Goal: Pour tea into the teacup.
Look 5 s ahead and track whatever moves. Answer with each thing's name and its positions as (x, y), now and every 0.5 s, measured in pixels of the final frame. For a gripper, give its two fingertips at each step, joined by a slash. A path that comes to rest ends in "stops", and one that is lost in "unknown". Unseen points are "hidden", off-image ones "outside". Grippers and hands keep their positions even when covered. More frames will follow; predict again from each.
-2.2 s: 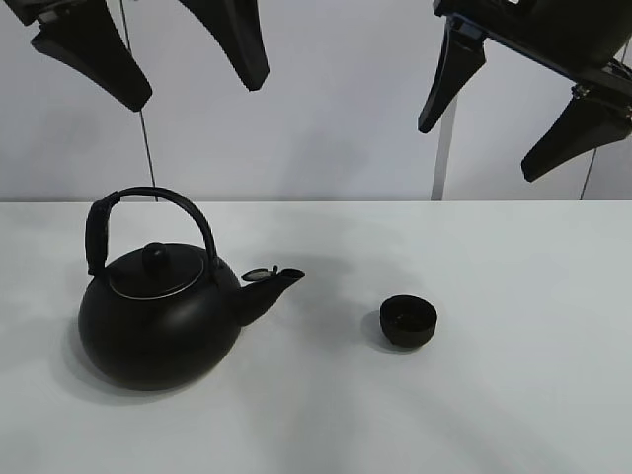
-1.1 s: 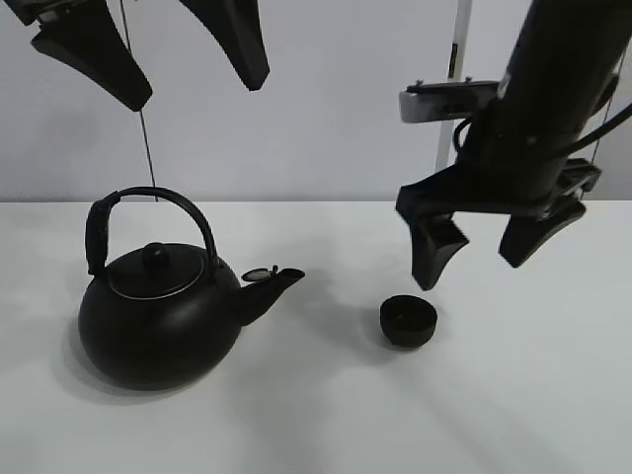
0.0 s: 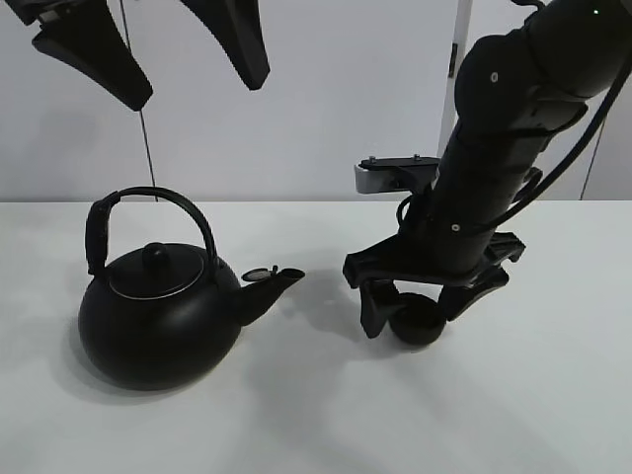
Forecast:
small black teacup: (416, 319) (412, 321) (406, 313) (340, 331) (321, 343) stops
right gripper: (371, 337)/(446, 320) (383, 333)/(435, 320) (376, 327)/(427, 313) (309, 349)/(359, 331) (293, 363)/(342, 343) (294, 377)/(352, 348) (292, 352)/(368, 316) (403, 228)/(495, 231) (488, 130)/(592, 163) (490, 116)/(593, 156) (479, 110)/(583, 157)

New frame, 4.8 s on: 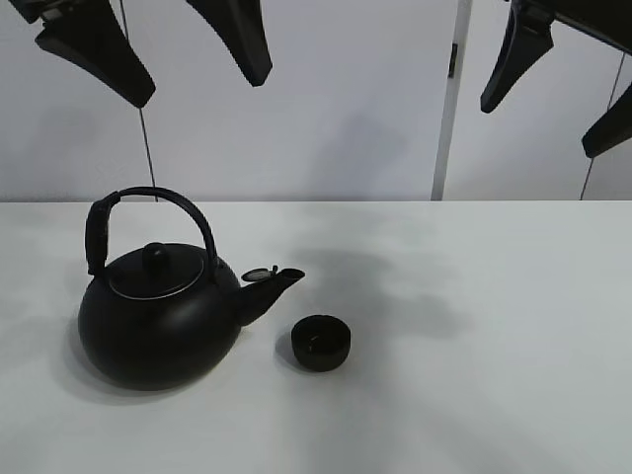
left gripper: (141, 106)/(259, 85) (143, 105)/(260, 84) (143, 105)/(260, 84) (137, 47)/(242, 40) (153, 41)/(163, 54) (145, 181)/(155, 192) (152, 201)/(163, 213) (146, 208)/(157, 222) (142, 217)/(154, 232) (142, 239)/(157, 254) (142, 244)/(157, 259)
right gripper: (486, 112)/(590, 157) (466, 108)/(569, 159) (456, 134)/(560, 183) (452, 125)/(554, 174) (445, 86)/(537, 135) (445, 58)/(530, 109) stops

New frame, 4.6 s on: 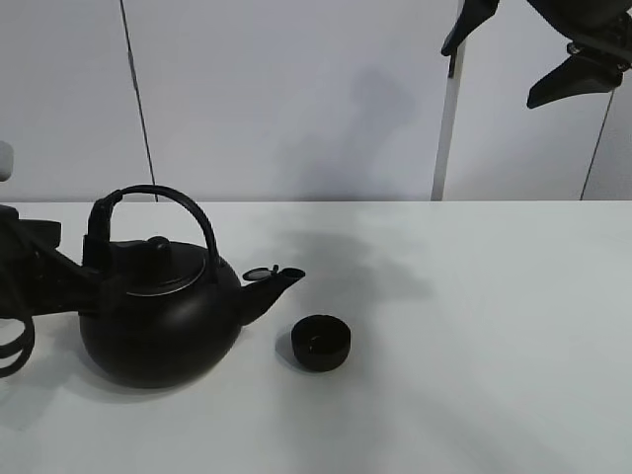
left gripper: (142, 244)/(158, 259) (142, 244)/(157, 259) (142, 244)/(158, 258) (143, 243)/(159, 257) (146, 240)/(161, 254) (158, 223)/(165, 237) (143, 247)/(155, 264) (147, 238)/(156, 254) (153, 225)/(158, 240) (156, 219)/(160, 231) (156, 215)/(161, 226)

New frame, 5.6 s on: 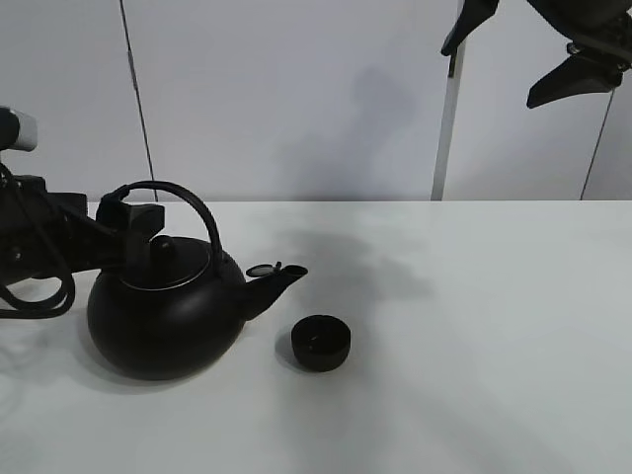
black teapot with arched handle: (175, 294) (174, 294) (171, 295) (174, 288) (191, 266) (199, 263) (201, 269) (202, 268) (203, 267) (198, 273) (197, 274)
left gripper: (157, 211)/(163, 219) (144, 214)/(150, 220) (136, 217)/(140, 223) (141, 208)/(146, 214) (160, 186)/(164, 192) (173, 180)/(177, 187) (181, 182)/(184, 188) (187, 179)/(190, 186) (193, 176)/(195, 184) (194, 181)/(196, 189) (197, 182)/(199, 190)

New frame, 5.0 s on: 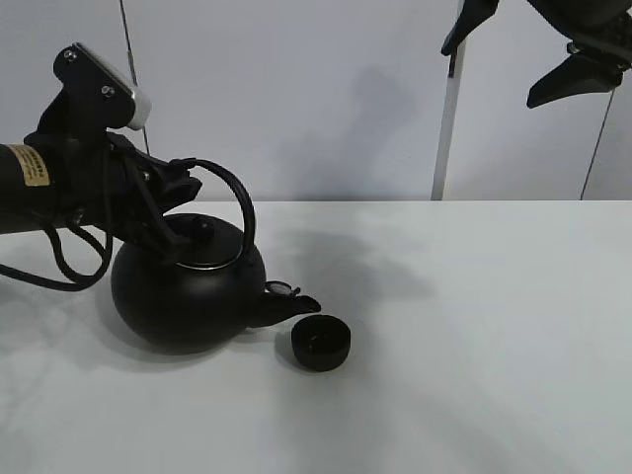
black teapot with arched handle: (196, 275) (199, 270) (201, 267) (201, 267) (201, 267) (202, 261) (201, 251) (179, 280) (172, 298) (171, 301) (174, 304)
left gripper: (196, 183)/(199, 191) (202, 179)/(203, 187) (205, 177)/(206, 185) (206, 177)/(207, 185) (206, 177)/(207, 185) (203, 172)/(204, 180) (187, 165)/(190, 173) (157, 193)/(160, 200) (148, 208)/(151, 215) (144, 212)/(147, 219) (146, 217)/(149, 223)

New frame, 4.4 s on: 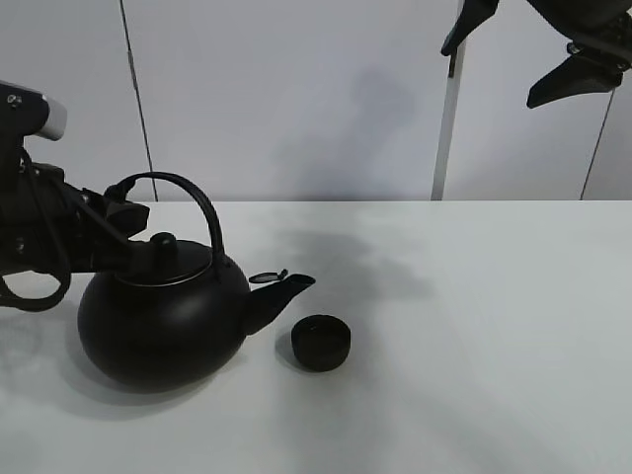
black teapot with arched handle: (171, 300) (173, 304) (176, 308) (175, 310) (171, 315) stops
left gripper: (144, 211)/(147, 218) (145, 216)/(148, 223) (147, 221)/(150, 228) (148, 219)/(152, 227) (149, 215)/(157, 226) (141, 248)/(152, 263) (119, 184)/(132, 196) outside outside outside (114, 123)/(216, 105)
right gripper: (444, 55)/(529, 107) (444, 55)/(529, 107) (444, 55)/(529, 107) (444, 55)/(529, 107) (444, 55)/(529, 107) (444, 55)/(529, 107) (444, 55)/(529, 107) (444, 55)/(529, 107) (443, 59)/(529, 111) (437, 74)/(525, 131) (431, 89)/(522, 150)

